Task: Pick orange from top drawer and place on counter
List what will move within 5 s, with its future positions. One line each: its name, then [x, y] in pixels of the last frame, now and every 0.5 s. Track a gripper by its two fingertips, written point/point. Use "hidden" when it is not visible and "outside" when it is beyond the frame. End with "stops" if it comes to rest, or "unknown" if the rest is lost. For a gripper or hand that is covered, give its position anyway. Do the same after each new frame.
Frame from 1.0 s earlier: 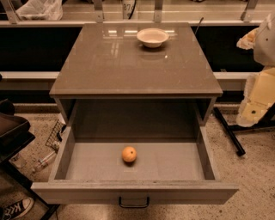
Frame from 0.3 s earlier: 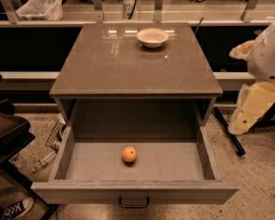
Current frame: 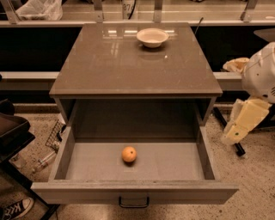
orange: [129, 154] [129, 154] [129, 154] [129, 154] [129, 154] [129, 154] [129, 154] [129, 154] [129, 154] [126, 152] [125, 150]
robot gripper: [224, 142]/[223, 67] [212, 150]/[210, 81] [203, 156]/[204, 87] [170, 162]/[175, 102] [149, 169]/[156, 115] [141, 172]/[148, 121] [133, 173]/[141, 125] [128, 173]/[135, 133] [121, 166]/[125, 145] [119, 162]/[122, 144] [118, 158]/[119, 142]

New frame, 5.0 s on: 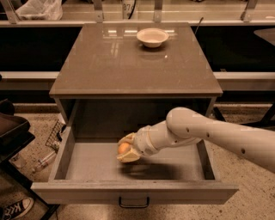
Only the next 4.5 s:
orange: [125, 150] [122, 125] [119, 100] [113, 79] [104, 63] [119, 56] [128, 59] [131, 64] stops
robot gripper: [118, 158]/[119, 142] [114, 134]/[116, 120] [110, 110]/[113, 97] [104, 89]/[107, 76] [96, 72]/[99, 60] [110, 64]/[114, 52] [118, 66]/[123, 54] [122, 70]/[127, 59] stops

